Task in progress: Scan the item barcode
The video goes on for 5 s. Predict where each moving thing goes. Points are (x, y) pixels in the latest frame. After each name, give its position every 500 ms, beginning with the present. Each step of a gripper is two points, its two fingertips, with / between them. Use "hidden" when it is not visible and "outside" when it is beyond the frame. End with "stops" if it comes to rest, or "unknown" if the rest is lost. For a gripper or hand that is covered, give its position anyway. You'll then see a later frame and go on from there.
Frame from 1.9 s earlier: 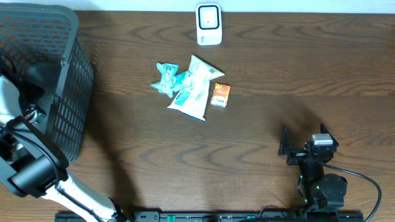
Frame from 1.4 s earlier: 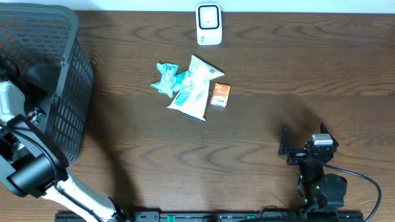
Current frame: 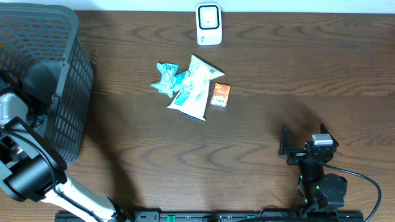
black square packet with round white label: (34, 118) hidden hidden (238, 70) (239, 83) (241, 95) stops
left gripper: (39, 110)/(32, 125) (16, 78)/(11, 91) (66, 30)/(76, 45) (191, 52)/(194, 69) (243, 71)/(243, 88) (241, 70)/(238, 88) (206, 70)/(205, 91) (153, 97)/(155, 116) (130, 104)/(135, 118) stops
right gripper: (285, 127)/(323, 124) (285, 127)/(323, 124) (285, 127)/(323, 124) (285, 127)/(323, 124) (285, 127)/(323, 124) (285, 127)/(323, 124) (285, 127)/(323, 124) (285, 127)/(323, 124) (285, 127)/(323, 124) (285, 127)/(323, 124) (281, 129)/(298, 123)

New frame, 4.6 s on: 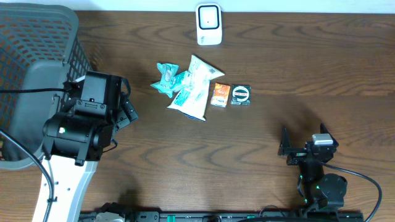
right gripper: (285, 127)/(323, 124) (280, 129)/(291, 123) (320, 123)/(330, 107) (260, 70)/(276, 60) (236, 80)/(239, 82) (233, 49)/(236, 52) (227, 55)/(230, 58) (221, 61)/(224, 64) (215, 68)/(218, 66) (210, 75)/(212, 67) (205, 82)/(205, 68)

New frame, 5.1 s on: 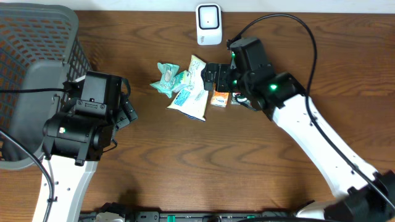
large white snack bag: (196, 88) (196, 88) (195, 88) (202, 77) (203, 71) (217, 78) (256, 91) (277, 98) (280, 98) (280, 98) (286, 101)
right gripper: (204, 83)/(204, 68) (197, 89)/(199, 75) (195, 91)/(198, 83) (203, 81)/(205, 79) (202, 75)/(205, 76) (217, 79)/(220, 77) (259, 87)/(261, 76) (277, 92)/(279, 75) (294, 90)/(298, 71) (298, 85)/(304, 65) (283, 102)/(286, 86)

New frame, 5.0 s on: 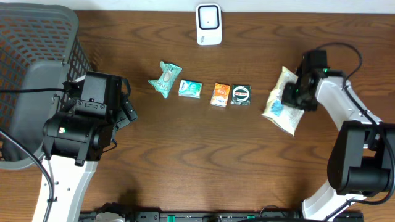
large white snack bag: (286, 101) (287, 106) (283, 107) (284, 105) (284, 105) (280, 101) (282, 102) (281, 100) (282, 100) (280, 99) (274, 98)
right gripper: (283, 102)/(286, 86) (284, 99)/(288, 81) (262, 117)/(266, 101) (260, 96)/(262, 78) (285, 84)/(289, 67) (261, 95)/(264, 79) (257, 87)/(259, 68) (280, 115)/(284, 99) (286, 96)/(290, 79) (284, 111)/(289, 94) (279, 89)/(285, 74)

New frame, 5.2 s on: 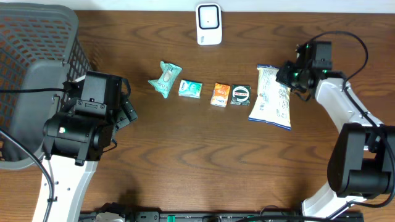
black square packet with round white label: (241, 95) (241, 95) (241, 95) (241, 95) (241, 95) (241, 95) (236, 95) (231, 95) stops
large white snack bag: (272, 97) (272, 97) (273, 99) (273, 99) (273, 100) (274, 101) (265, 98) (259, 84) (250, 51) (245, 45) (243, 45)
right gripper: (277, 80)/(284, 66) (264, 96)/(268, 80) (262, 102)/(265, 86) (274, 86)/(278, 67) (282, 85)/(286, 67) (286, 86)/(291, 69) (272, 89)/(277, 81) (264, 79)/(266, 81) (255, 47)/(258, 49) (250, 42)/(253, 44) (248, 41)/(251, 43)

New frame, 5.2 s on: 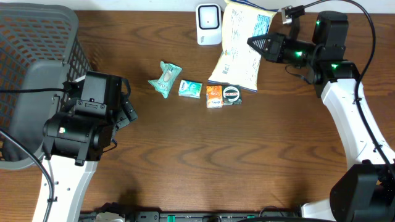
large white snack bag: (242, 45) (281, 68) (305, 82) (280, 100) (272, 105) (256, 74) (235, 35) (239, 14) (277, 20) (315, 25) (338, 28)
right gripper: (248, 41)/(251, 43) (278, 70)/(282, 54) (290, 95)/(289, 78) (258, 102)/(263, 96) (258, 92)/(257, 76) (247, 69)/(246, 51) (231, 44)/(232, 28) (236, 32)/(238, 15) (275, 37)/(275, 20) (313, 41)/(312, 25) (336, 44)/(335, 28)

